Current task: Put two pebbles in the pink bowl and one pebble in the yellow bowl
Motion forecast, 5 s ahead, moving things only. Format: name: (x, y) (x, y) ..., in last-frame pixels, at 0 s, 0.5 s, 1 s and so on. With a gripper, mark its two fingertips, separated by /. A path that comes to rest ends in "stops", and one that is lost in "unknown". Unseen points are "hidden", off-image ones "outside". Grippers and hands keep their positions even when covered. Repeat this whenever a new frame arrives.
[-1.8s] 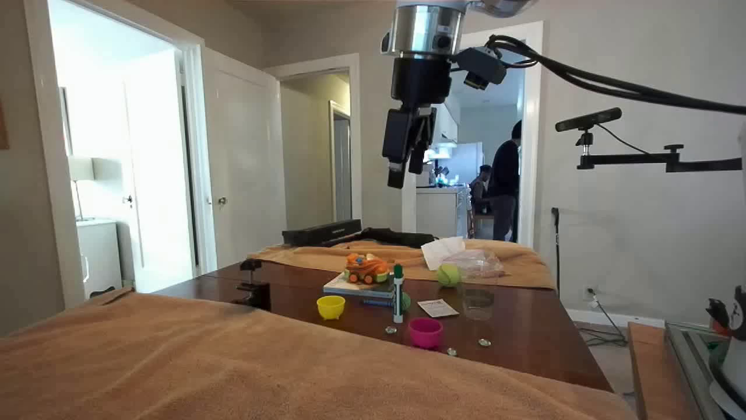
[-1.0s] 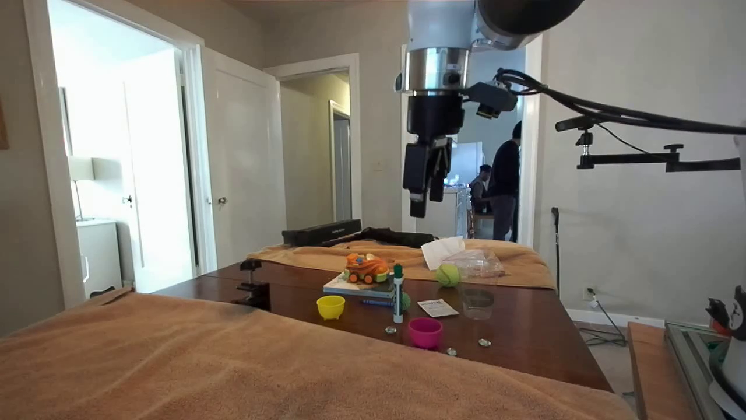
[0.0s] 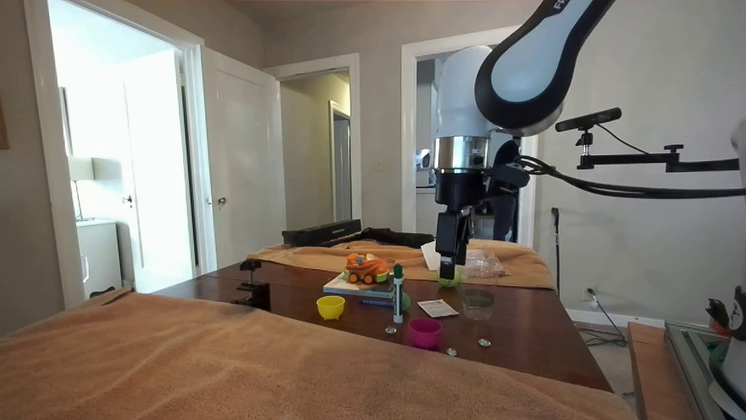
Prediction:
gripper: (458, 264)/(447, 277) (467, 301)/(462, 320) (467, 328)/(467, 353) (464, 339)/(467, 368) (462, 340)/(465, 370) (458, 345)/(456, 375) (458, 341)/(454, 368) (454, 345)/(451, 359) (454, 341)/(451, 354) (454, 344)/(453, 349) (459, 343)/(458, 348)

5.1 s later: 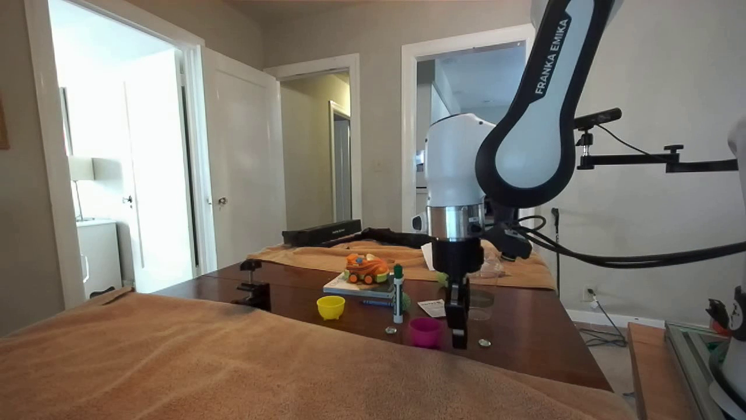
gripper: (459, 341)/(459, 346) (450, 311)/(450, 316) (442, 289)/(440, 293) (438, 289)/(436, 292) (437, 306)/(436, 310) (434, 320)/(433, 324) (429, 317)/(427, 326) (435, 310)/(431, 330) (458, 301)/(452, 321) (469, 298)/(464, 320) (470, 301)/(467, 323)

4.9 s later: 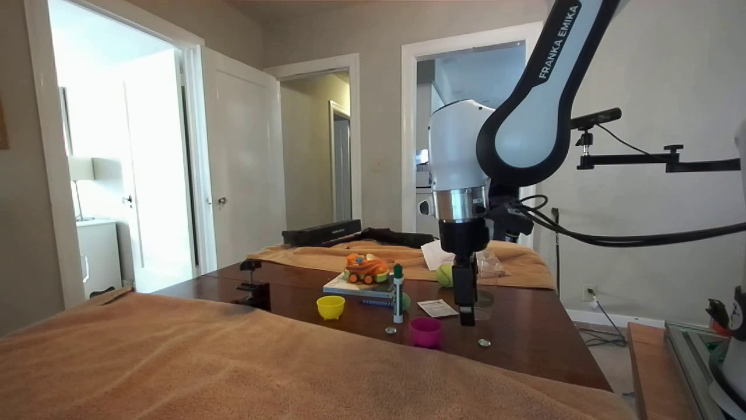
gripper: (470, 301)/(467, 323) (477, 308)/(474, 331) (484, 318)/(482, 342) (486, 328)/(486, 350) (485, 332)/(484, 349) (480, 335)/(480, 341) (478, 340)/(478, 347) (461, 322)/(461, 328) (418, 262)/(416, 266) (403, 247)/(401, 250) (383, 238)/(379, 241)

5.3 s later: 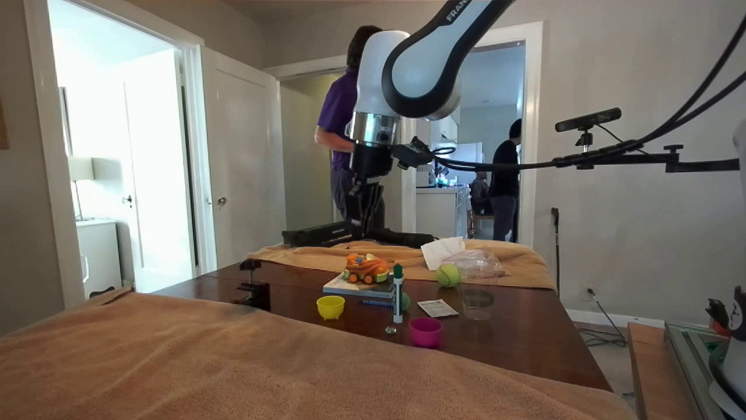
clear glass pebble: hidden (333, 258) (332, 268) (329, 284) (329, 289) hidden hidden hidden hidden hidden hidden
gripper: (361, 233)/(357, 236) (340, 249)/(336, 252) (332, 273)/(327, 276) (332, 284)/(328, 288) (332, 289)/(327, 293) (335, 287)/(323, 297) (344, 272)/(324, 287) (372, 258)/(352, 274) (392, 246)/(372, 261) (402, 249)/(384, 266) (406, 258)/(381, 274)

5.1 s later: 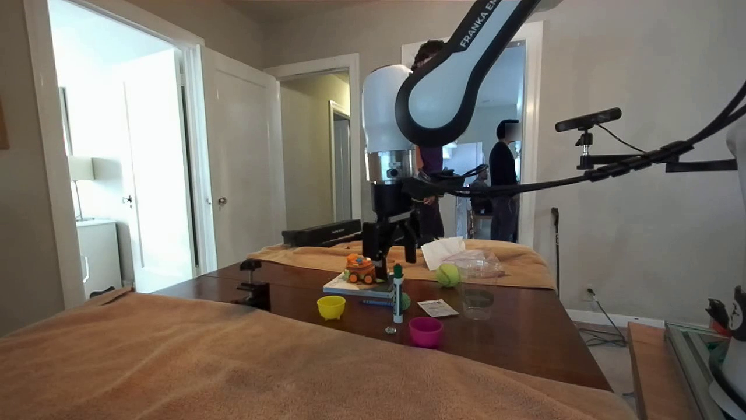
green-capped marker: (397, 294) (397, 294) (397, 294) (393, 297) (378, 309) (381, 310) (373, 313) stops
gripper: (409, 262)/(382, 277) (413, 269)/(385, 284) (409, 283)/(378, 296) (410, 297)/(378, 309) (410, 313)/(377, 327) (404, 321)/(377, 333) (393, 325)/(382, 329) (395, 324)/(379, 331) (396, 325)/(379, 332) (396, 326)/(378, 334) (389, 329)/(380, 333)

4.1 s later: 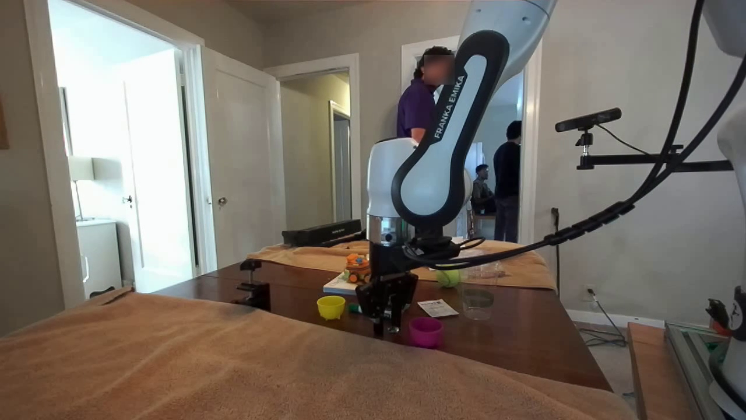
clear glass pebble: (390, 330) (390, 331) (390, 332) (394, 330) (408, 323) (421, 313) (436, 304) hidden hidden hidden hidden
gripper: (394, 325)/(379, 332) (396, 326)/(378, 334) (389, 329)/(380, 333) (397, 333)/(388, 337) (409, 319)/(400, 323) (424, 313)/(415, 317) (436, 301)/(429, 306) (439, 301)/(432, 305) (434, 310)/(427, 315) (439, 310)/(418, 324) (440, 297)/(415, 315)

